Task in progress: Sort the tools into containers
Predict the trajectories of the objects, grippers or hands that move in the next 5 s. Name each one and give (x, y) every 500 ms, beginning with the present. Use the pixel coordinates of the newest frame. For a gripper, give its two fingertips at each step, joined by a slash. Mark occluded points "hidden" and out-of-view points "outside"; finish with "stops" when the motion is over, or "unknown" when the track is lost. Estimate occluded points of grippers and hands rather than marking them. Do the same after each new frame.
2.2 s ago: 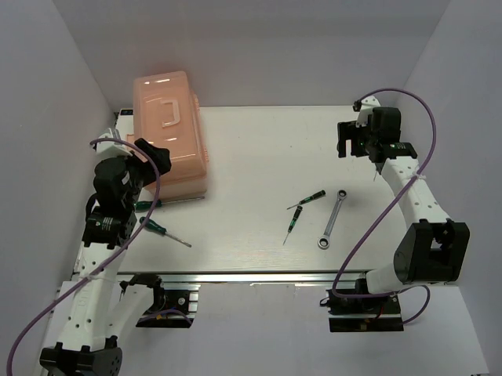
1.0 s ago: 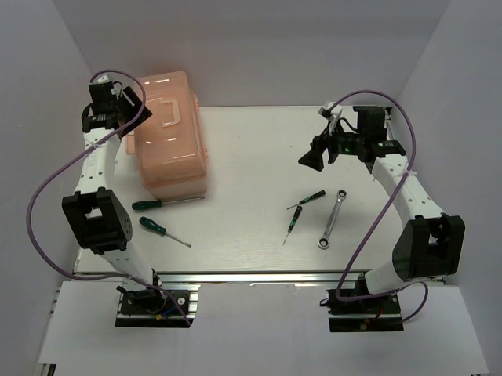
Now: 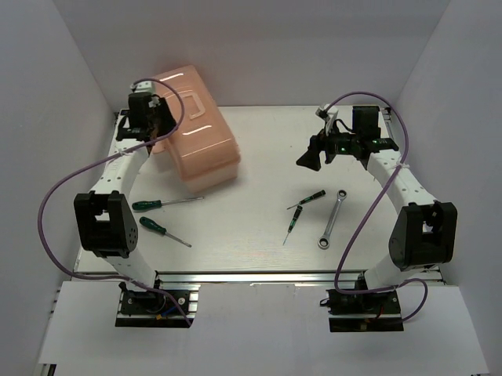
pink plastic toolbox: (195, 130) (210, 129) (254, 135) (272, 151) (273, 156) (268, 160) (262, 160) (256, 160) stops
robot's left gripper: (164, 127)/(177, 124) (186, 130)/(200, 126) (227, 133)/(240, 132) (246, 145)/(260, 146) (237, 150)/(253, 148) (233, 152)/(250, 149) (254, 123)/(266, 121) (270, 132)/(285, 129) (265, 136)/(283, 135) (267, 135)/(278, 130) (268, 133)/(276, 126)
robot's right gripper: (297, 161)/(308, 148) (294, 145)/(306, 133) (278, 114)/(291, 107) (276, 103)/(295, 99) (320, 103)/(337, 105) (304, 142)/(316, 144) (299, 138)/(311, 139) (287, 140)/(299, 140) (287, 140)/(299, 140) (287, 139)/(303, 139) (287, 117)/(303, 114)

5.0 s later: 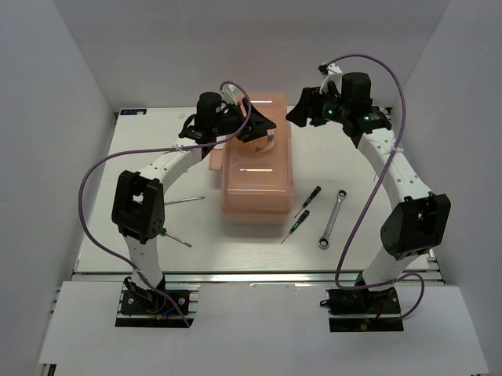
pink plastic toolbox: (256, 159) (256, 159) (256, 159) (256, 159) (257, 159) (260, 158) (266, 150) (274, 141) (279, 139) (284, 140) (292, 141)
robot's left gripper: (268, 133)/(276, 126) (269, 133)/(275, 126) (268, 133)/(274, 126) (255, 127)/(262, 119) (207, 160)/(216, 154) (205, 168)/(216, 160) (218, 164)/(219, 162) (209, 161)/(209, 159) (201, 163)/(205, 155) (197, 158)/(202, 151) (184, 158)/(184, 158)
robot's right gripper: (287, 116)/(302, 113) (275, 126)/(286, 126) (263, 129)/(271, 130) (263, 131)/(266, 132) (263, 128)/(266, 129) (265, 127)/(268, 128) (285, 113)/(287, 114) (319, 100)/(320, 102) (334, 99)/(339, 104) (341, 100)/(353, 104) (358, 100)/(375, 88)

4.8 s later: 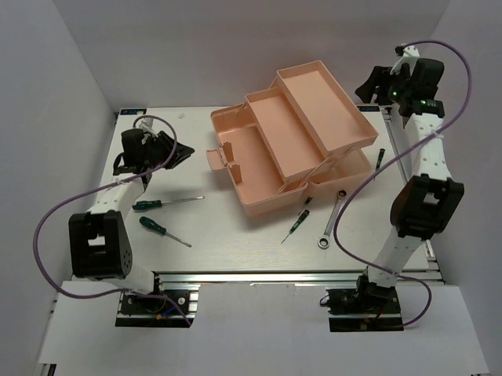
silver ratchet wrench: (333, 219) (333, 219) (333, 219) (333, 219) (337, 220) (335, 223) (328, 225) (319, 223) (273, 201) (250, 172) (248, 167)
robot's left gripper: (190, 153)/(193, 150) (174, 193)/(180, 185) (174, 210)/(181, 198) (174, 212)/(181, 201) (174, 214)/(181, 203) (175, 213)/(182, 202) (176, 213)/(183, 201) (176, 212)/(183, 201) (177, 209)/(184, 198) (175, 211)/(183, 200) (174, 220)/(178, 206)
robot's right gripper: (357, 91)/(375, 90) (331, 168)/(333, 150) (340, 239)/(332, 219) (337, 235)/(328, 220) (340, 229)/(333, 218) (337, 229)/(335, 225) (326, 233)/(324, 229) (320, 227)/(319, 223) (279, 207)/(278, 203) (244, 156)/(246, 155) (241, 151)/(253, 144)

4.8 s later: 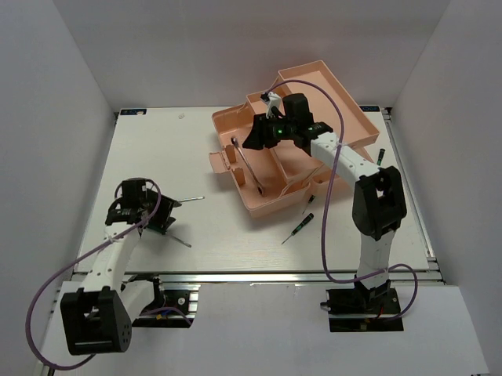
long green flathead screwdriver: (167, 202) (167, 202) (167, 202) (167, 201) (171, 197) (197, 155) (268, 127) (292, 134) stops
robot's left gripper: (174, 218)/(179, 204) (165, 204)/(167, 187) (163, 218)/(167, 202) (158, 205)/(159, 200) (165, 204)/(167, 199) (193, 158)/(198, 154) (271, 110)/(275, 107) (268, 116)/(278, 108) (161, 183)/(170, 167) (153, 231)/(167, 213) (157, 230)/(166, 220)
robot's right gripper: (243, 145)/(251, 143) (255, 149)/(263, 135) (280, 133)/(290, 121) (284, 136)/(294, 123) (288, 138)/(298, 125) (289, 141)/(299, 128) (315, 129)/(320, 124) (304, 147)/(316, 128) (250, 191)/(252, 175) (246, 200)/(250, 176) (253, 195)/(259, 173)

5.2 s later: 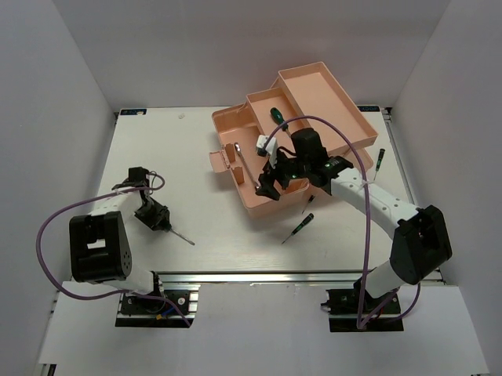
large green Phillips screwdriver: (168, 228) (170, 216) (229, 140) (279, 127) (275, 143) stops
small black-green precision screwdriver: (298, 228) (298, 228) (298, 228) (298, 228) (298, 228) (298, 228) (300, 226) (292, 172) (323, 97) (314, 115) (311, 124)
robot's left gripper: (162, 228)/(167, 222) (165, 214)/(169, 209) (223, 143)/(227, 139) (276, 128)/(285, 122) (260, 128)/(269, 122) (196, 173)/(207, 164) (191, 190)/(203, 181) (205, 178)/(217, 176) (245, 179)/(258, 182) (292, 191)/(299, 196) (296, 206)/(308, 214)
robot's right gripper: (256, 192)/(263, 170) (264, 174)/(275, 154) (302, 132)/(310, 121) (305, 188)/(304, 165) (313, 240)/(302, 223) (309, 232)/(300, 221) (307, 232)/(306, 230) (281, 170)/(281, 167) (323, 107)/(327, 105) (337, 105)/(354, 99) (358, 120)/(379, 114)

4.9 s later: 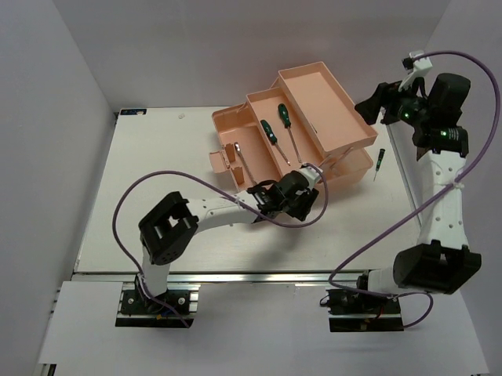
pink plastic toolbox: (293, 142) (288, 138) (289, 137) (286, 138) (282, 142) stops
silver ratchet wrench: (248, 168) (243, 164) (245, 163) (242, 164) (234, 164) stops
long green flathead screwdriver: (289, 132) (286, 129) (287, 129) (286, 129) (279, 135) stops
large green Phillips screwdriver: (275, 142) (270, 138) (271, 138) (268, 138) (260, 141) (259, 143) (259, 144) (259, 144) (259, 144) (259, 144) hidden
small black-green precision screwdriver: (312, 125) (306, 121) (309, 121) (305, 121) (294, 125) (304, 124) (315, 121) (320, 117) stops
small black-green precision screwdriver: hidden hidden hidden hidden hidden hidden (285, 240) (284, 256) (284, 257) hidden hidden
robot's left gripper: (296, 201)/(308, 209) (299, 203)/(312, 211) (307, 201)/(314, 204) (308, 204)/(308, 204) (297, 216)/(297, 216) (291, 229)/(291, 229) (292, 222)/(292, 222) (278, 234)/(286, 242) (282, 254)/(291, 265) (294, 248)/(294, 248) (286, 230)/(286, 230)
robot's right gripper: (357, 105)/(377, 99) (363, 127)/(386, 120) (365, 130)/(389, 123) (366, 130)/(390, 123) (366, 131)/(390, 125) (365, 134)/(389, 128) (364, 139)/(387, 133) (362, 143)/(385, 138) (363, 144)/(386, 139) (364, 144)/(387, 139) (363, 148)/(391, 142)

